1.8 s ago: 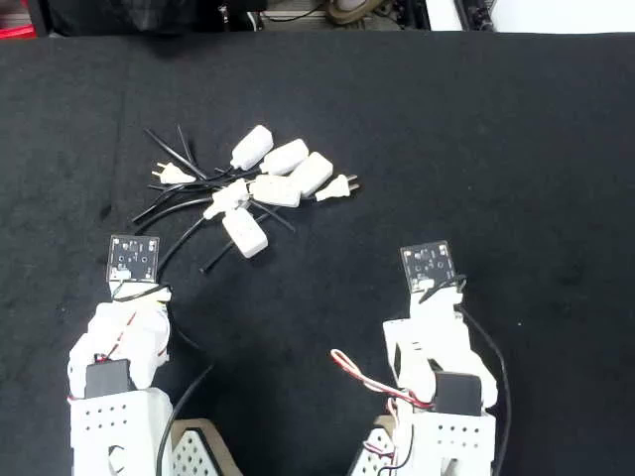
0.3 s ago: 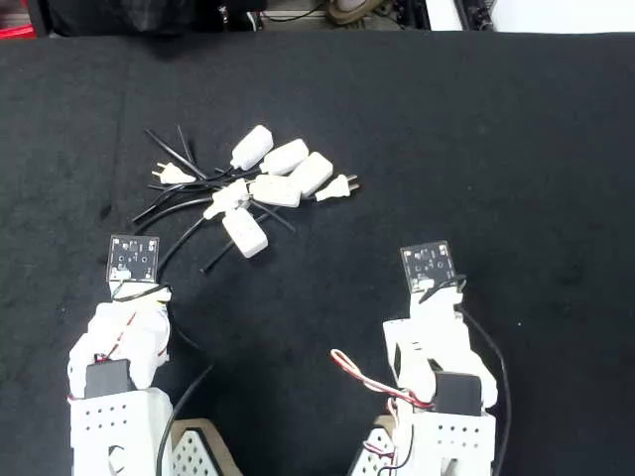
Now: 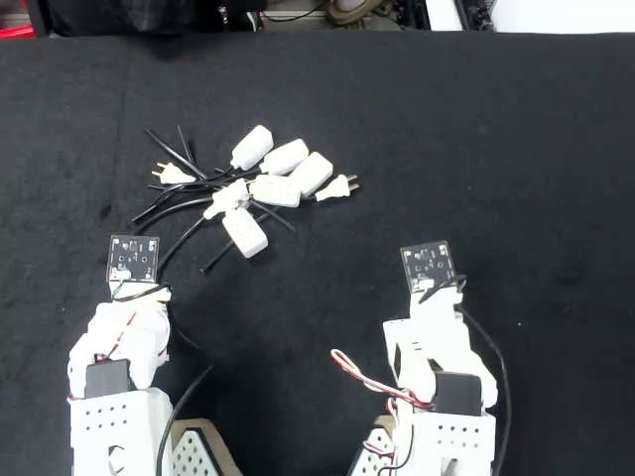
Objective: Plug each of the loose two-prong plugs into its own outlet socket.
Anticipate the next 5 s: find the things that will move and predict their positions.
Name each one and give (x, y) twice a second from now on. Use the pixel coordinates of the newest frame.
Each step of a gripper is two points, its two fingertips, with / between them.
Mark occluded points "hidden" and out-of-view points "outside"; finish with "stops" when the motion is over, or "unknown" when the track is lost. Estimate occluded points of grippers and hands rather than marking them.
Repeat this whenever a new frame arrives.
white outlet socket with black cord: (245, 232) (245, 232) (245, 232) (245, 232) (245, 232) (245, 232) (244, 233) (229, 252) (207, 281) hidden (212, 378)
white two-prong plug with black cord: (222, 202) (222, 202) (222, 202) (222, 202) (222, 202) (222, 202) (222, 202) hidden hidden (204, 210) (204, 210)
left gripper: (139, 290)/(157, 292) (139, 290)/(158, 292) (139, 290)/(158, 292) (162, 264)/(189, 266) (185, 239)/(220, 241) (206, 222)/(247, 218) (221, 242)/(252, 209) (229, 250)/(219, 243) (211, 272)/(213, 282) (199, 326)/(227, 354) (209, 356)/(240, 391)
right gripper: (431, 301)/(417, 304) (431, 301)/(417, 304) (431, 301)/(417, 304) (428, 295)/(414, 299) (425, 289)/(411, 295) (423, 283)/(409, 290) stops

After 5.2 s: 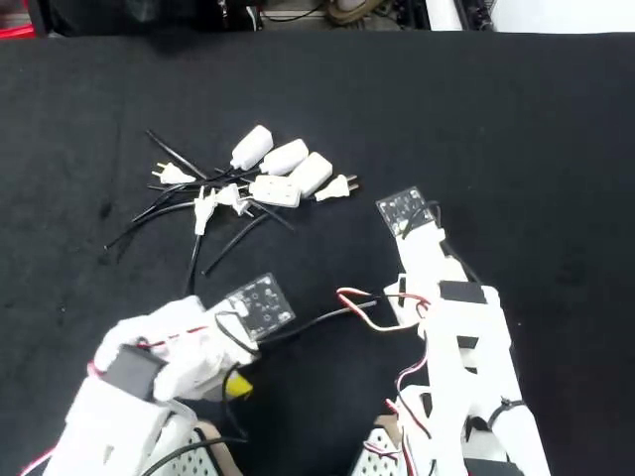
white outlet socket with black cord: (212, 378) (216, 363) (219, 347) (223, 333) (224, 330) (227, 332) (237, 331) (269, 313) (277, 297) stops
left gripper: (210, 359)/(248, 392) (212, 343)/(247, 375) (214, 328)/(247, 358) (216, 314)/(251, 342) (218, 310)/(258, 347) (220, 313)/(251, 358) (228, 311)/(253, 346) (260, 292)/(286, 325) (268, 277)/(312, 308) (229, 287)/(275, 313) (180, 303)/(223, 323)
right gripper: (426, 283)/(411, 289) (426, 283)/(411, 289) (426, 283)/(411, 289) (428, 283)/(414, 288) (437, 283)/(422, 288) (437, 282)/(422, 287) (437, 281)/(422, 286) (448, 279)/(433, 283) (458, 260)/(440, 264) (415, 224)/(406, 239) (358, 184)/(362, 214)

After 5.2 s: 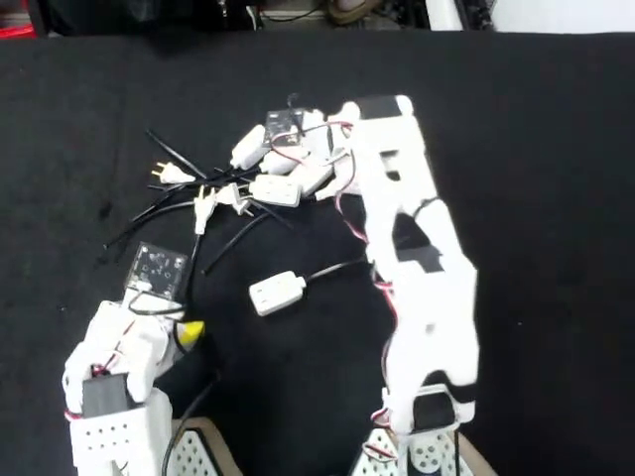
white two-prong plug with black cord: (336, 187) (336, 188) (332, 189) (371, 196) (408, 221) (402, 292) hidden hidden (374, 309) (369, 309) (368, 312)
left gripper: (161, 309)/(202, 327) (162, 311)/(202, 330) (162, 311)/(202, 330) (162, 311)/(202, 330) (162, 311)/(197, 328) (162, 311)/(182, 324) stops
right gripper: (335, 169)/(344, 203) (330, 173)/(339, 202) (328, 179)/(335, 198) (374, 186)/(373, 205) (417, 211)/(408, 230) (406, 285)/(395, 302) (391, 292)/(378, 304) (386, 296)/(372, 306) (381, 299)/(366, 308) (376, 301)/(361, 310) (369, 289)/(354, 299)

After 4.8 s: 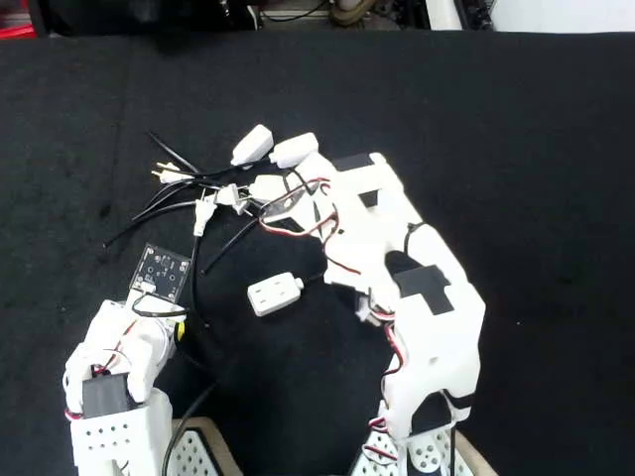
white two-prong plug with black cord: (368, 312) hidden hidden hidden hidden hidden hidden (270, 277) hidden (271, 278) (268, 279)
left gripper: (162, 311)/(182, 324) (164, 310)/(185, 323) (171, 303)/(194, 315) (193, 269)/(228, 281) (215, 235)/(262, 248) (174, 253)/(214, 262) (132, 270)/(167, 277) (107, 281)/(138, 286) stops
right gripper: (375, 302)/(359, 311) (361, 270)/(346, 279) (344, 249)/(330, 259) (317, 274)/(303, 286) (290, 299)/(277, 313) (287, 293)/(273, 298) (284, 286)/(268, 282) (283, 283)/(268, 274) (288, 288)/(272, 278) (283, 283)/(267, 273) (279, 284)/(263, 274)

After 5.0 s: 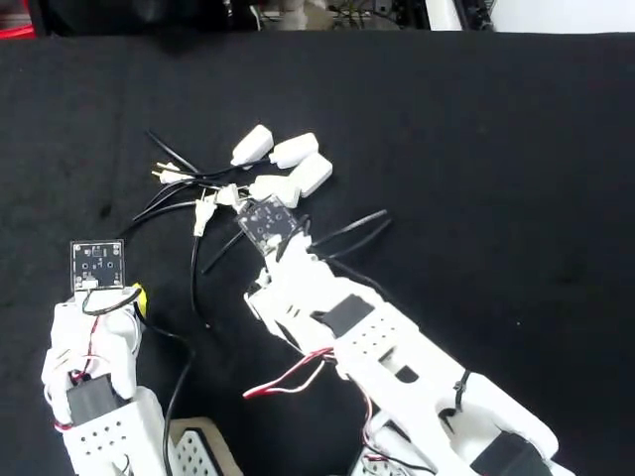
white two-prong plug with black cord: (268, 279) (260, 284) hidden hidden hidden hidden hidden hidden hidden hidden (282, 286)
left gripper: (107, 281)/(138, 286) (107, 281)/(138, 286) (108, 282)/(140, 288) (109, 284)/(143, 290) (112, 286)/(147, 294) (122, 289)/(156, 298) (129, 292)/(163, 301) stops
right gripper: (279, 284)/(263, 274) (271, 288)/(255, 278) (274, 285)/(258, 275) (279, 280)/(262, 271) (283, 279)/(267, 270) (286, 291)/(270, 281) (285, 295)/(269, 285) (283, 292)/(267, 282) (284, 292)/(268, 282) (288, 294)/(271, 284) (297, 275)/(279, 286)

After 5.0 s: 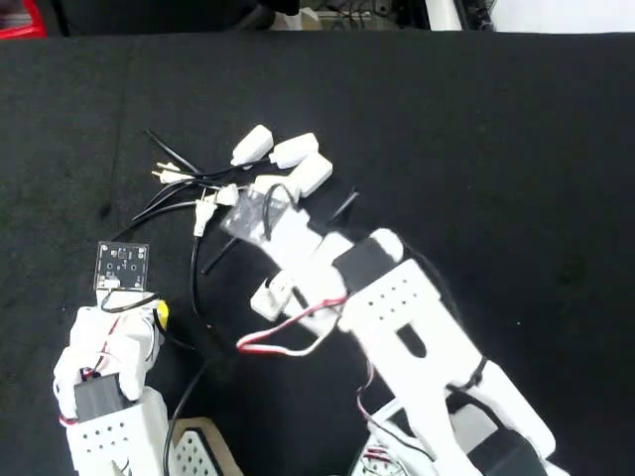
white outlet socket with black cord: (274, 296) hidden hidden (280, 282) (302, 222) (300, 221) (300, 218) (335, 209) (362, 205) (367, 207) (371, 209)
white two-prong plug with black cord: (282, 286) (287, 281) (284, 278) (294, 258) hidden hidden hidden hidden hidden hidden (399, 222)
left gripper: (129, 292)/(163, 301) (129, 292)/(163, 301) (129, 292)/(163, 301) (131, 294)/(163, 303) (133, 296)/(163, 306) (133, 296)/(163, 306) (133, 296)/(163, 306) (133, 296)/(163, 306) (151, 277)/(178, 290) (181, 246)/(204, 263) (210, 215)/(230, 236)
right gripper: (297, 275)/(279, 286) (290, 302)/(265, 301) (290, 304)/(261, 287) (296, 289)/(267, 273) (317, 225)/(287, 220) (316, 222)/(283, 221) (316, 216)/(282, 219) (352, 205)/(319, 210) (403, 207)/(373, 214) (447, 219)/(420, 228) (492, 231)/(468, 241)

